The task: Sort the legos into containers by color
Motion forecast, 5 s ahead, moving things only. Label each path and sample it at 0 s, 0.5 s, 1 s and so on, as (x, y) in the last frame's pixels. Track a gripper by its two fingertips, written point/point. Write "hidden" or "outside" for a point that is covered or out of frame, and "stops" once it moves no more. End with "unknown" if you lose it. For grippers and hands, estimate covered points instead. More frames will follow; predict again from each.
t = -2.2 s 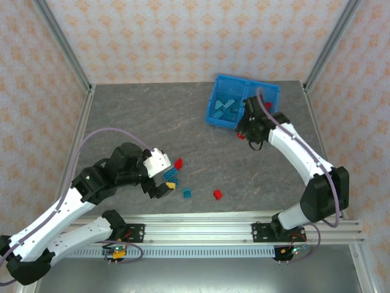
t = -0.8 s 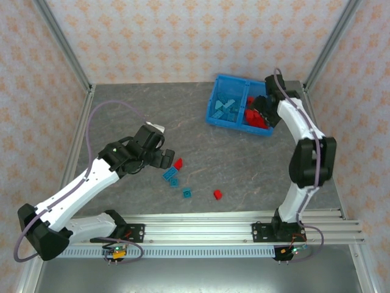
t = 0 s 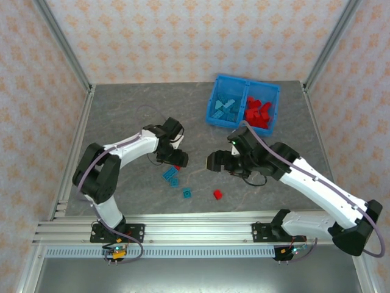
red sloped lego: (178, 164) (182, 159) (199, 131) (234, 97) (255, 104) (256, 104) (257, 104) (257, 104) (257, 104) (257, 104) hidden
small red lego: (218, 194) (218, 194) (218, 194) (218, 194) (218, 194) (218, 194) (218, 194) (218, 194) (218, 193) (218, 174) (237, 130)
robot's left gripper: (170, 162)/(183, 164) (178, 163)/(182, 163) (198, 124)/(201, 124) (236, 89)/(239, 88) (241, 94)/(252, 89) (215, 82)/(233, 80) (150, 112)/(172, 132) (150, 159)/(157, 187) (156, 163)/(161, 191) (161, 157)/(167, 186) (164, 145)/(175, 171)
robot's right gripper: (209, 166)/(227, 170) (216, 162)/(235, 168) (226, 145)/(243, 153) (239, 138)/(255, 149) (247, 141)/(261, 152) (245, 149)/(260, 161) (220, 174)/(239, 179) (211, 190)/(228, 191) (214, 195)/(222, 194) (217, 179)/(221, 179) (241, 120)/(246, 123)

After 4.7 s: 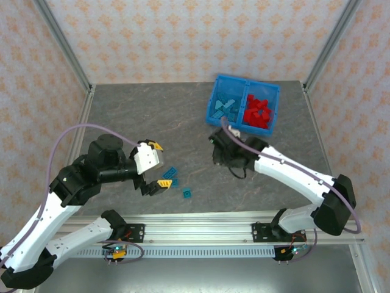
small red lego: (218, 161) (245, 117) (251, 102) stops
long blue lego: (170, 173) (170, 173) (170, 173) (170, 173) (170, 173) (170, 173) (170, 175) (167, 170) (191, 124) (218, 100) (223, 98)
robot's left gripper: (164, 151)/(172, 179) (157, 146)/(170, 171) (154, 148)/(169, 171) (149, 153)/(167, 171) (156, 160)/(176, 171) (166, 165)/(180, 173) (172, 169)/(179, 172) (170, 163)/(175, 165) (191, 115)/(197, 116) (217, 83)/(222, 80) (214, 82)/(226, 75)
robot's right gripper: (218, 156)/(223, 157) (251, 107)/(255, 110) (254, 94)/(258, 97) (250, 100)/(259, 107) (233, 120)/(246, 128) (200, 164)/(216, 168) (200, 166)/(216, 170) (202, 164)/(218, 168) (214, 155)/(230, 161) (226, 154)/(240, 163) (241, 159)/(254, 168)

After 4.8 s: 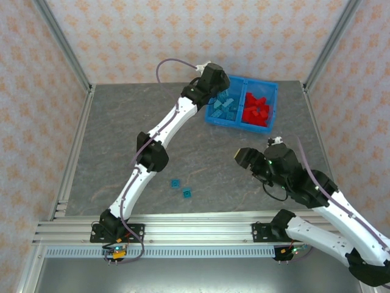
long blue lego: (222, 97) (224, 100) (226, 102) stops
square blue lego: (175, 183) (175, 183) (175, 183) (175, 183) (175, 183) (174, 182) (190, 142) (213, 92) (221, 93) (228, 94) (230, 94)
robot's left gripper: (217, 82)/(223, 79) (204, 82)/(221, 75) (159, 75)/(184, 79) (134, 142)/(150, 164) (135, 175)/(138, 205) (141, 181)/(141, 210) (145, 160)/(158, 186) (142, 146)/(160, 167) (143, 141)/(161, 163) (146, 138)/(163, 159) (144, 146)/(160, 168)
robot's right gripper: (238, 155)/(250, 164) (241, 160)/(254, 170) (214, 165)/(230, 172) (173, 184)/(190, 182) (167, 186)/(181, 184) (172, 182)/(178, 181) (189, 138)/(195, 139) (216, 87)/(221, 90) (222, 86)/(228, 90) (223, 80)/(232, 89) (191, 107)/(210, 113)

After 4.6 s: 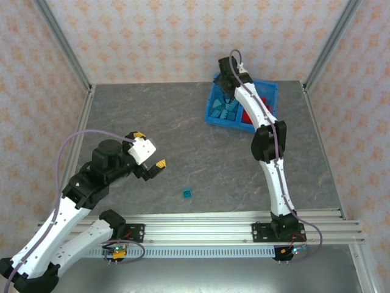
square blue lego: (186, 193) (186, 193) (186, 193) (188, 188) (194, 164) (200, 141) (209, 115) (221, 91) stops
robot's left gripper: (146, 138)/(163, 159) (146, 147)/(161, 170) (150, 156)/(163, 178) (150, 159)/(161, 183) (150, 161)/(162, 184) (150, 160)/(161, 184) (151, 153)/(164, 176) (154, 137)/(172, 156) (153, 137)/(171, 155) (128, 143)/(152, 148) (116, 145)/(140, 146)
robot's right gripper: (220, 82)/(231, 91) (185, 125)/(205, 129) (175, 181)/(197, 179) (177, 189)/(194, 187) (180, 193)/(191, 191) (183, 179)/(190, 179) (209, 108)/(215, 111) (224, 86)/(229, 90) (220, 78)/(229, 87) (235, 97)/(252, 106) (281, 151)/(301, 163)

